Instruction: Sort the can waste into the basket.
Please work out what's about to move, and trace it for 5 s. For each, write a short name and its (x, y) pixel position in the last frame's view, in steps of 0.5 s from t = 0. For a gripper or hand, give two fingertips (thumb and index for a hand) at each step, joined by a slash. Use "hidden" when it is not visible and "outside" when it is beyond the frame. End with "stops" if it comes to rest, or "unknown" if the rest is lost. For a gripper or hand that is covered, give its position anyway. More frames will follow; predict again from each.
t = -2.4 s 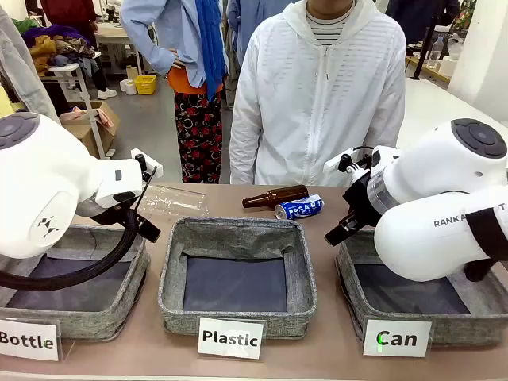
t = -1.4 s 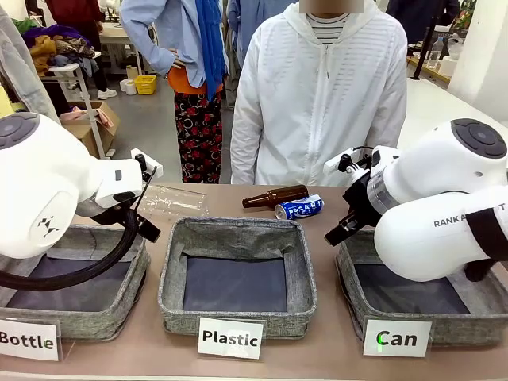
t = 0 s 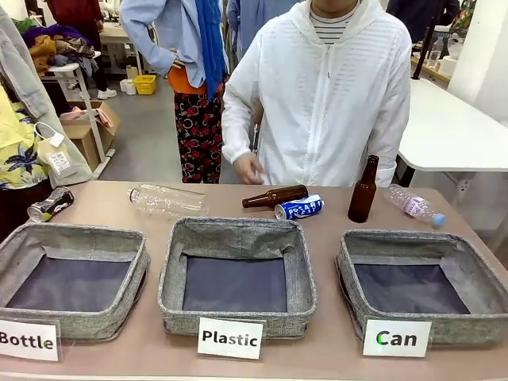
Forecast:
large clear plastic bottle: (168, 201) (168, 201) (168, 201) (168, 201) (185, 200) (213, 199) (236, 204) (236, 233) (236, 263) (235, 282) (233, 285)
hand on the left: (264, 171)/(259, 184) (237, 176)/(220, 188) (211, 180)/(181, 193) (194, 189)/(175, 208) (205, 192)/(189, 212) (236, 190)/(217, 209) (262, 186)/(241, 203) (265, 171)/(250, 185) (269, 155)/(260, 167) (271, 146)/(266, 156) outside
robot's right gripper: outside outside outside (464, 199)/(453, 178) (343, 190)/(318, 210) (349, 177)/(334, 205) (506, 197)/(503, 207) outside outside outside (506, 180)/(503, 170)

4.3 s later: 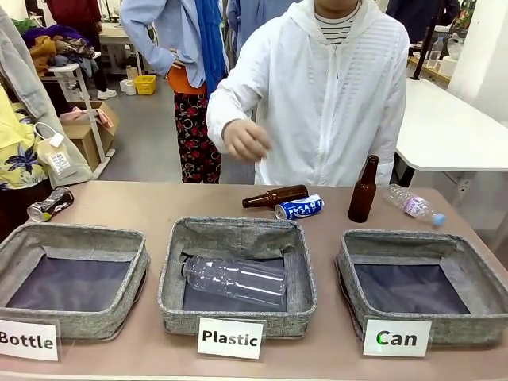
hand on the left: (271, 146)/(266, 156) outside outside outside outside outside (285, 146)/(284, 156) (317, 138)/(318, 144) (357, 157)/(367, 171) (367, 168)/(377, 181) (368, 175)/(376, 186)
robot's right gripper: outside outside (416, 182)/(392, 188) (351, 209)/(322, 226) (352, 210)/(323, 226) (346, 188)/(331, 213) (311, 181)/(323, 209) (379, 172)/(396, 205) outside outside outside

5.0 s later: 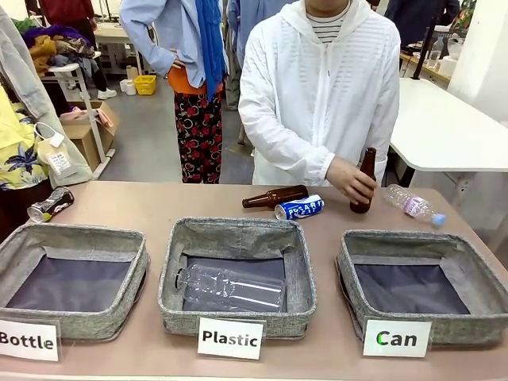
brown glass bottle: (364, 183) (274, 197) (185, 211) (108, 229) (85, 256) (61, 277) (61, 279) (82, 286) stops
blue Pocari Sweat can: (299, 208) (299, 208) (299, 208) (299, 208) (299, 208) (299, 208) (299, 208) (299, 210) (318, 200) (355, 184) (437, 221)
hand on the left: (368, 175)/(376, 186) (284, 195)/(278, 202) (200, 216)/(179, 219) (132, 232)/(100, 233) (127, 228)/(101, 234) (138, 204)/(120, 212) (222, 126)/(217, 134) (255, 149)/(253, 158) outside outside outside
robot's right gripper: outside outside (407, 165)/(394, 187) (349, 169)/(349, 196) (317, 181)/(325, 207) (302, 195)/(311, 219) (296, 200)/(305, 224) (299, 208)/(305, 225) (303, 207)/(307, 218) (355, 188)/(361, 199) (439, 224)/(448, 239)

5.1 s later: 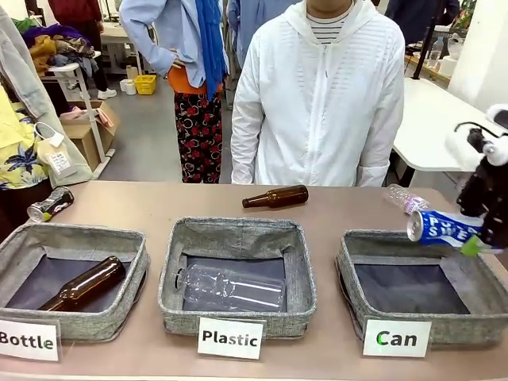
brown glass bottle: (278, 198) (278, 198) (278, 198) (278, 198) (277, 184) (261, 178) (182, 196) (118, 222) (110, 266) (108, 269) (106, 272)
blue Pocari Sweat can: (453, 231) (459, 229) (439, 296) stops
hand on the left: outside (279, 155)/(278, 164) (295, 171)/(288, 182) (284, 193)/(288, 208) (282, 178)/(287, 193) (267, 171)/(267, 183) (198, 193)/(176, 197) (142, 220)/(102, 219) (135, 258)/(96, 261) outside outside
robot's right gripper: (450, 233)/(460, 250) (461, 232)/(471, 250) (456, 222)/(471, 252) (453, 219)/(465, 249) (468, 190)/(481, 188) (473, 179)/(490, 161) (472, 181)/(488, 166) stops

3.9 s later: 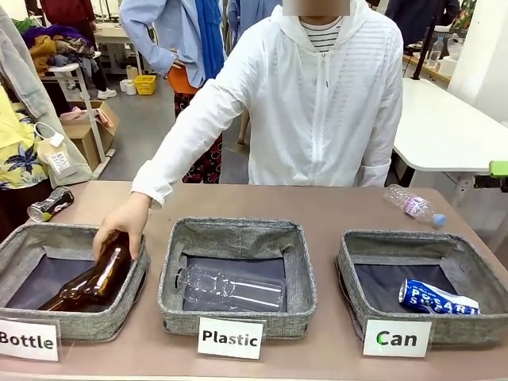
brown glass bottle: (83, 287) (81, 285) (78, 284) (76, 283) (73, 282) stops
brown glass bottle: (110, 266) (109, 269) (107, 271) (105, 274) (103, 276) (101, 279) stops
robot's left gripper: outside outside outside outside outside outside outside outside (43, 169)/(9, 171) (43, 171)/(9, 173) (66, 187)/(34, 188)

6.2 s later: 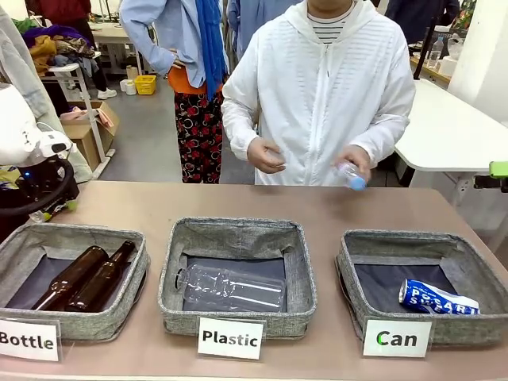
small water bottle with blue cap: (350, 173) (301, 142) (288, 150) (275, 158) (264, 182) (257, 229) (250, 259) (247, 266) stops
black drink can: (51, 205) (54, 206) (34, 214) (14, 222) (12, 225) (39, 218) (91, 205) (89, 192) (94, 189) (164, 197) (268, 210)
hand on the left: (279, 150)/(285, 163) (300, 124)/(306, 161) (286, 133)/(289, 161) (271, 142)/(271, 162) (263, 167)/(258, 181) (263, 214)/(249, 229) (264, 218)/(250, 231) (277, 157)/(271, 166) outside outside outside
hand on the right: (334, 164)/(364, 182) (299, 126)/(303, 157) (314, 142)/(316, 166) (329, 159)/(328, 175) (337, 168)/(336, 180) outside outside outside outside outside outside
robot's left gripper: (66, 209)/(56, 209) (64, 208)/(59, 208) (65, 178)/(55, 176) (33, 190)/(32, 182) outside (5, 240)/(13, 228) (118, 215)/(125, 201) (109, 205)/(114, 193) (80, 204)/(84, 191) (200, 188)/(203, 174) (349, 227)/(351, 214)
robot's right gripper: (473, 182)/(490, 167) (473, 182)/(490, 167) (473, 182)/(490, 167) (473, 182)/(490, 167) (473, 182)/(490, 167) (475, 182)/(492, 167) outside outside outside outside outside

